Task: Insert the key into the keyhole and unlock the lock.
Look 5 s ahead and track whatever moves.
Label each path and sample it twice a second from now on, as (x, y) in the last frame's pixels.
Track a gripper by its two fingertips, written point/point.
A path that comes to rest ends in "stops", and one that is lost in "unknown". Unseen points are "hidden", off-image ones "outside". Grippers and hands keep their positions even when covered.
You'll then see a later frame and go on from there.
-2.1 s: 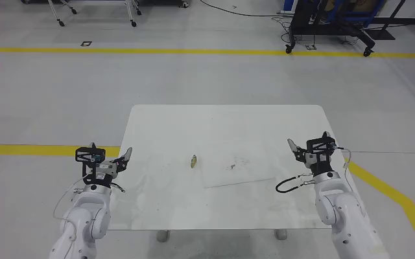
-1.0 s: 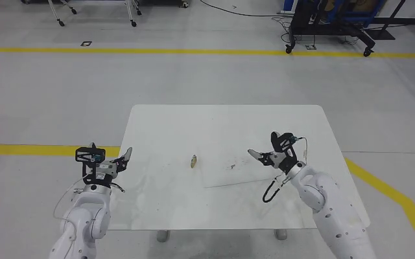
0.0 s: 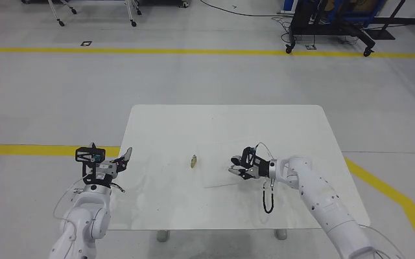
small silver key: (233, 166) (232, 167) (234, 164) (236, 159) (239, 152) (238, 146) (225, 144) (216, 142) (209, 145) (204, 147) (204, 147)
robot's left gripper: (93, 144)/(135, 149) (93, 144)/(135, 149) (93, 144)/(135, 149) (93, 144)/(135, 149) (93, 144)/(135, 149) (102, 144)/(140, 149) (173, 141)/(178, 143) (199, 148)/(200, 152) (205, 149)/(206, 151) (205, 149)/(205, 149) (199, 146)/(202, 151)
robot's right gripper: (228, 172)/(232, 160) (230, 168)/(230, 168) (232, 163)/(232, 163) (234, 161)/(234, 161) (240, 144)/(240, 144) (238, 146)/(238, 145) (228, 139)/(228, 138) (216, 138)/(216, 138) (207, 142)/(207, 142) (204, 144)/(204, 144) (204, 145)/(204, 144)

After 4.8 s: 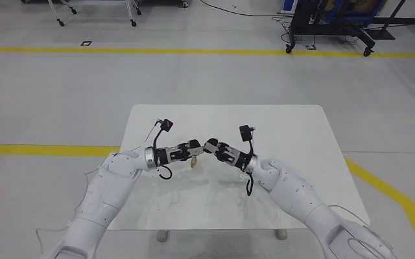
small silver key: (204, 147) (204, 148) (202, 148) (202, 153) (206, 161) (206, 166) (207, 166) (228, 155) (249, 143) (254, 141) (254, 141)
robot's left gripper: (200, 146)/(203, 150) (203, 147)/(204, 149) (202, 147)/(202, 147) (200, 149)/(200, 149) (206, 161)/(206, 161) (207, 165)/(207, 166) (207, 166)/(207, 166) (194, 150)/(200, 161) (183, 149)/(201, 173) (190, 155)/(200, 168) (194, 157)/(199, 163)
robot's right gripper: (205, 144)/(205, 144) (204, 145)/(204, 144) (202, 147)/(203, 144) (207, 160)/(211, 144) (212, 167)/(213, 158) (210, 167)/(210, 161) (207, 166)/(207, 166) (218, 155)/(218, 155) (256, 142)/(256, 142) stops

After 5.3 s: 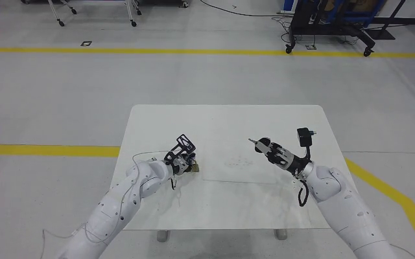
brass padlock: (194, 166) (192, 155) (189, 150) (185, 150) (189, 149) (192, 145) (197, 140) (200, 136) (204, 133) stops
small silver key: (254, 141) (254, 141) (254, 141) (254, 141) (254, 141) (248, 141) (238, 140) (235, 137) (231, 135) (226, 134) (221, 137)
robot's left gripper: (196, 158)/(196, 158) (195, 153)/(195, 153) (190, 143)/(190, 144) (189, 143)/(189, 143) (195, 142)/(195, 142) (192, 144)/(192, 143) (199, 137)/(199, 136) (200, 130)/(200, 130) (206, 127)/(206, 126) stops
robot's right gripper: (256, 143)/(256, 143) (256, 143)/(256, 143) (256, 143)/(256, 143) (256, 143)/(256, 143) (256, 143)/(256, 143) (247, 147)/(247, 147) (242, 142)/(242, 142) (237, 138)/(237, 138) (232, 135)/(232, 135) (228, 136)/(228, 136) (221, 139)/(221, 139)

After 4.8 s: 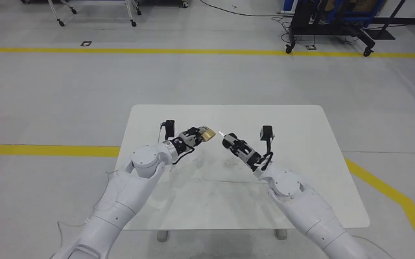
small silver key: (223, 135) (218, 139) (216, 141) stops
robot's right gripper: (225, 136)/(225, 136) (219, 141)/(219, 141) (218, 141)/(218, 142) (217, 141)/(217, 141) (214, 143)/(214, 143) (215, 145)/(215, 145) (213, 144)/(213, 144) (215, 142)/(215, 142) stops

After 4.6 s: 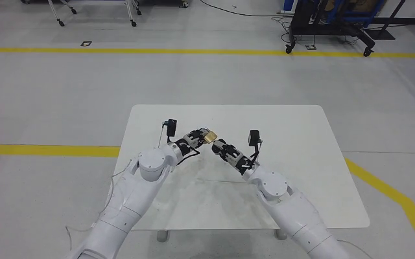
brass padlock: (209, 136) (209, 136) (209, 135) (208, 133) (209, 133) (209, 133) (210, 134) (212, 133) (212, 134) (215, 141) (221, 159)
small silver key: (213, 142) (214, 141) (214, 140) (214, 138) (214, 139) (214, 140) (215, 140) (218, 139) (220, 139) (222, 147) (225, 168)
robot's left gripper: (209, 130)/(210, 130) (210, 130)/(210, 130) (209, 129)/(209, 129) (207, 126)/(207, 126) (209, 125)/(209, 125) (210, 126)/(210, 126) (211, 127)/(211, 127) (213, 128)/(213, 127) (213, 127)/(213, 127) (212, 128)/(212, 128) (221, 152)/(221, 152)
robot's right gripper: (214, 142)/(214, 142) (215, 140)/(215, 141) (215, 138)/(215, 143) (219, 134)/(216, 150) (227, 131)/(215, 153) (219, 137)/(215, 144) (216, 139)/(215, 141) (219, 138)/(219, 138) (222, 139)/(222, 139) (239, 125)/(224, 145) (263, 121)/(242, 142)

